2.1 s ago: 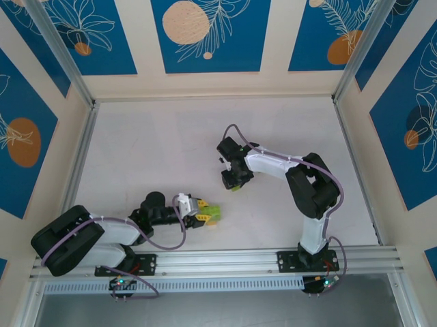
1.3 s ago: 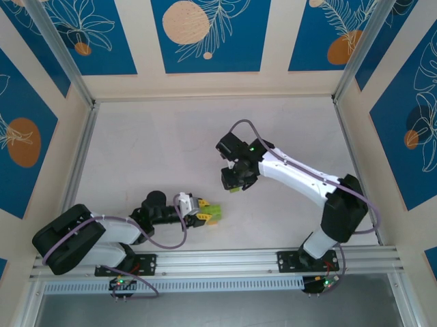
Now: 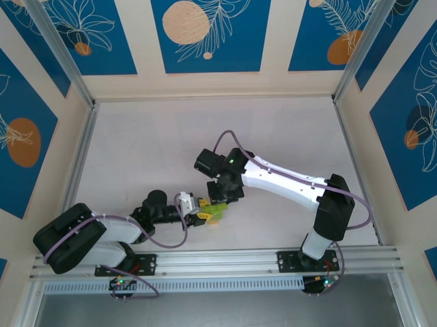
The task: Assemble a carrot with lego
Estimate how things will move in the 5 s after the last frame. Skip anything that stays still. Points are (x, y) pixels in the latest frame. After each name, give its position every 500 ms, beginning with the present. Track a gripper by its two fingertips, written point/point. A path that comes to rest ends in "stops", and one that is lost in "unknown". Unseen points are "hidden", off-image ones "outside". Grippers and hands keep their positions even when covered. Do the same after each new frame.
robot's left gripper: (210, 206)/(211, 213) (210, 206)/(211, 213) (210, 206)/(211, 213) (210, 206)/(211, 213) (210, 206)/(212, 213) (210, 205)/(212, 213) (210, 205)/(212, 213) (210, 204)/(212, 214) (208, 200)/(213, 224) (202, 196)/(210, 219) (199, 194)/(208, 217)
robot's right gripper: (218, 201)/(226, 199) (217, 201)/(225, 200) (218, 203)/(226, 202) (217, 204)/(225, 202) (217, 204)/(225, 202) (217, 204)/(225, 202) (216, 205)/(226, 202) (209, 204)/(228, 198) (223, 203)/(241, 198) (229, 225)/(247, 221) (229, 221)/(245, 219)

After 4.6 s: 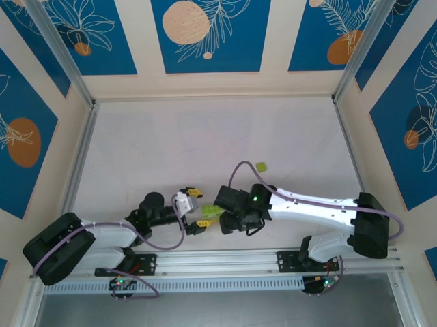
small green lego brick: (223, 208) (222, 205) (221, 202) (218, 196) (215, 196) (210, 196) (207, 196) (204, 198) stops
robot's right gripper: (228, 227)/(245, 223) (231, 220)/(247, 218) (234, 214)/(250, 212) (231, 206)/(247, 204) (227, 197)/(242, 195) (220, 192)/(235, 189) (214, 188)/(229, 185) (209, 188)/(223, 184) (205, 191)/(219, 186) (235, 163)/(252, 160) (254, 165)/(270, 162)

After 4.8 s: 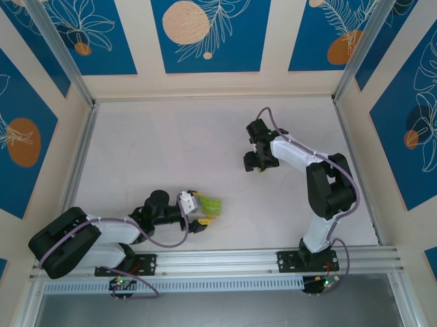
small green lego brick: (261, 167) (261, 167) (261, 167) (261, 167) (260, 168) (257, 179) (253, 190) stops
robot's right gripper: (251, 167)/(268, 164) (254, 167)/(269, 164) (256, 168)/(267, 165) (258, 169)/(265, 167) (252, 169)/(259, 168) (248, 190)/(259, 188) stops

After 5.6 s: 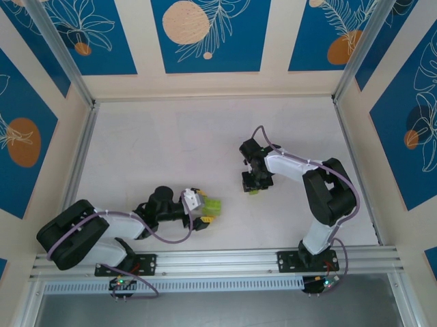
small green lego brick: (253, 190) (251, 183) (246, 189) (234, 193) (225, 197) (223, 199) (222, 200) stops
robot's right gripper: (250, 189)/(257, 188) (247, 182)/(255, 181) (243, 190)/(250, 189) (228, 189)/(236, 188) (220, 197)/(228, 196) stops

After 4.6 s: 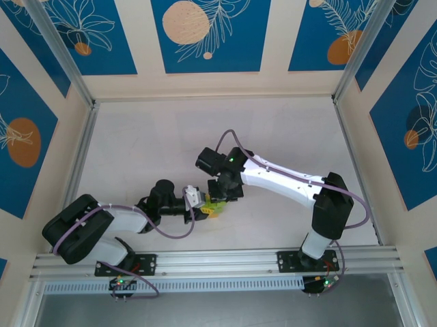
small green lego brick: (221, 202) (220, 202) (220, 202) (219, 202) (221, 202) (222, 200) (222, 200) (222, 200) (220, 198) (216, 193) (216, 193)
robot's left gripper: (212, 201)/(213, 209) (212, 201)/(213, 209) (212, 201)/(213, 209) (212, 201)/(213, 209) (212, 201)/(213, 209) (210, 194)/(214, 217) (198, 195)/(206, 219) (169, 184)/(187, 202) stops
robot's right gripper: (218, 200)/(226, 199) (219, 199)/(227, 199) (219, 200)/(227, 199) (219, 201)/(227, 199) (215, 200)/(234, 196) (221, 197)/(242, 192) (218, 218)/(242, 209) (208, 225)/(232, 217) (205, 217)/(227, 210) (205, 216)/(219, 210) (205, 216)/(222, 208)

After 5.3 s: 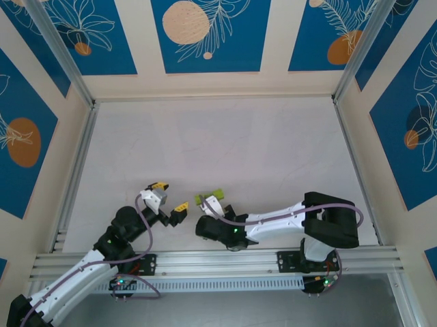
green and orange lego stack: (210, 202) (210, 201) (210, 200) (210, 200) (210, 199) (210, 199) (210, 199) (210, 199) (207, 198) (200, 193) (195, 189)
small green lego brick: (199, 200) (201, 201) (203, 202) (206, 202) (208, 202) (208, 202) (208, 202) (207, 201) (199, 197) (187, 188) (180, 182)
small green lego brick: (218, 194) (218, 192) (216, 190) (214, 187) (212, 185) (212, 185) (212, 185) (212, 185) (210, 183) (201, 178) (193, 173)
robot's left gripper: (168, 185)/(187, 201) (168, 186)/(187, 201) (168, 185)/(187, 201) (168, 185)/(187, 201) (168, 185)/(187, 201) (168, 185)/(187, 201) (169, 186)/(188, 201) (169, 185)/(188, 201) (169, 185)/(188, 201) (169, 185)/(188, 201) (161, 180)/(182, 192)
robot's right gripper: (204, 221)/(223, 209) (204, 220)/(223, 206) (203, 220)/(220, 205) (200, 215)/(216, 201) (206, 219)/(223, 203) (228, 198)/(247, 185) (224, 204)/(240, 190) (218, 208)/(233, 193) (206, 211)/(220, 194) (202, 209)/(217, 192) (213, 189)/(232, 175)

